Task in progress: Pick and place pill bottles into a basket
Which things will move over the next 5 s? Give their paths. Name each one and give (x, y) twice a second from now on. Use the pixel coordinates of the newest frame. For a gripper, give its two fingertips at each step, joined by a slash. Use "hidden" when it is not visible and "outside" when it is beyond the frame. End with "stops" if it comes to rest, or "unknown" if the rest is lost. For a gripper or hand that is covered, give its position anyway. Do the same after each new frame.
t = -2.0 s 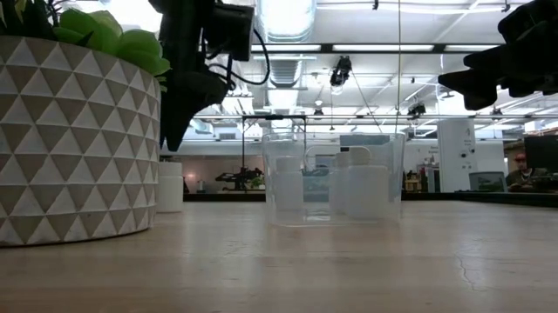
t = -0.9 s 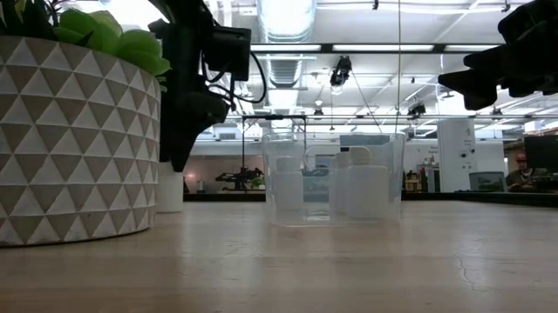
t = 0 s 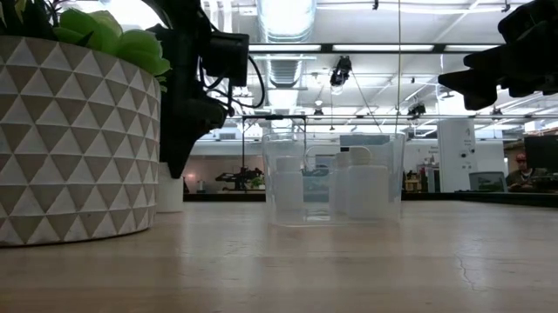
small white pill bottle: (169, 187) (171, 187) (200, 153) (230, 119) (266, 90) (275, 75) (277, 102) (279, 121) (279, 136) (280, 152) (279, 168)
robot's left gripper: (167, 178)/(181, 179) (171, 178)/(180, 179) (197, 149)/(204, 146) (223, 109)/(229, 103) (261, 87)/(267, 79) (270, 73)/(277, 63) (272, 94)/(280, 85) (278, 114)/(285, 108) (284, 116)/(291, 111) (277, 135)/(284, 132) (285, 154)/(292, 151)

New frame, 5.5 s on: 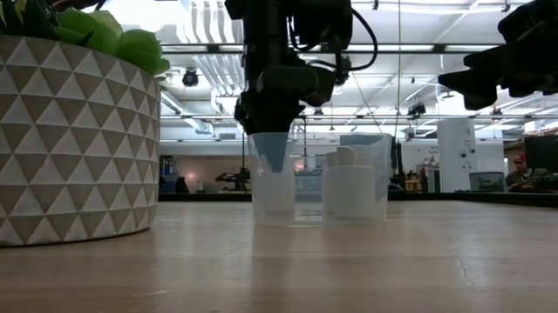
robot's left gripper: (275, 170)/(281, 170) (276, 170)/(285, 170) (282, 145)/(291, 141) (277, 75)/(289, 60) (252, 2)/outside outside outside outside outside outside outside

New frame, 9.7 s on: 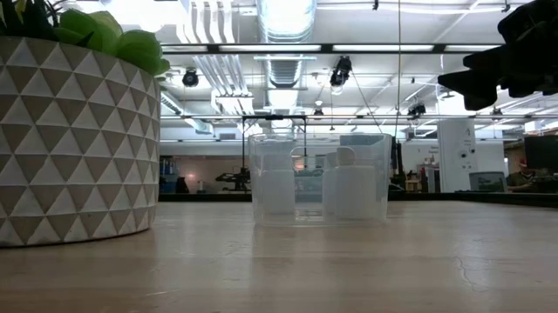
large white pill bottle: hidden hidden hidden (275, 25) (283, 83) (290, 140) (276, 163) (264, 183) stops
clear plastic basket: (320, 180) (320, 180) (320, 180) (320, 180) (320, 180) (320, 180) (307, 179) (296, 179) stops
robot's left gripper: outside outside outside (262, 26)/(261, 10) (275, 91)/(274, 85) (283, 129)/(283, 126) (255, 171)/(251, 172) (261, 172)/(256, 173) (283, 98)/(279, 83) outside outside

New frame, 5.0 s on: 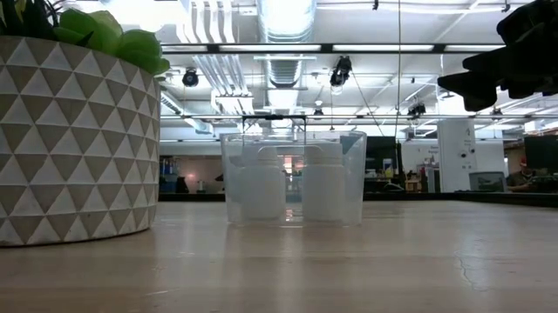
robot's left gripper: outside outside outside outside outside outside outside outside outside (135, 31)/(106, 2) (139, 79)/(110, 59)

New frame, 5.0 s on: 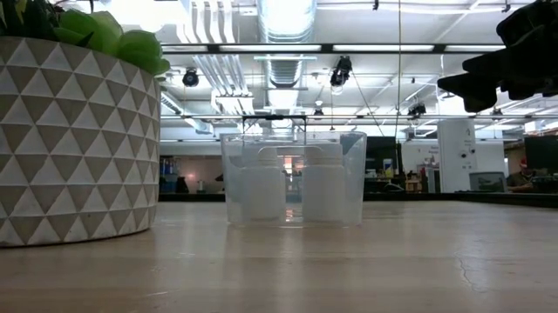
robot's left gripper: (139, 77)/(111, 56) (139, 97)/(111, 80) (140, 94)/(111, 77) stops

